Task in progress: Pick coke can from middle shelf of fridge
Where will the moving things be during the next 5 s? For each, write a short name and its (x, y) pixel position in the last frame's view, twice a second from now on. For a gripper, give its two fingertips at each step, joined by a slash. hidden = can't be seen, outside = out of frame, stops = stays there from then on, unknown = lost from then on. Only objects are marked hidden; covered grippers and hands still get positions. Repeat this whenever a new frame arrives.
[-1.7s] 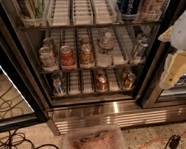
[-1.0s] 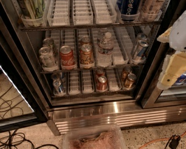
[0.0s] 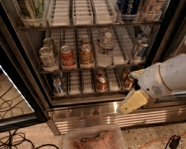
robot gripper: (118, 112)/(130, 73) (108, 108)/(123, 70) (99, 104)/(115, 67) (85, 101)/(104, 64) (75, 100)/(95, 62) (69, 101)/(88, 61) (61, 105)/(81, 67) (54, 108)/(77, 73) (50, 105)/(78, 72) (50, 102)/(79, 70) (50, 97)/(79, 66)

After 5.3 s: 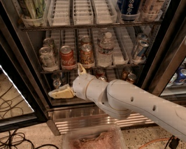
robot gripper: (49, 94)/(78, 63) (52, 92)/(80, 62) (50, 88)/(79, 61) (48, 84)/(77, 58) (47, 81)/(77, 56) (47, 79)/(76, 54) (45, 79)/(75, 54) (45, 77)/(75, 53) (46, 76)/(76, 53) (49, 74)/(78, 53) (50, 72)/(78, 52)

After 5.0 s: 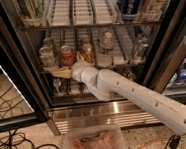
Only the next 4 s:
red coke can: (67, 57) (67, 57) (67, 57) (67, 57) (66, 56) (66, 54) (68, 56) (74, 60) (81, 64)
robot gripper: (50, 72)/(78, 52) (51, 67)/(75, 50) (53, 64)/(74, 50) (55, 61)/(73, 50) (58, 59)/(72, 50) (57, 57)/(71, 48) (59, 59)/(73, 49) (65, 64)/(80, 53) (71, 69)/(86, 56)

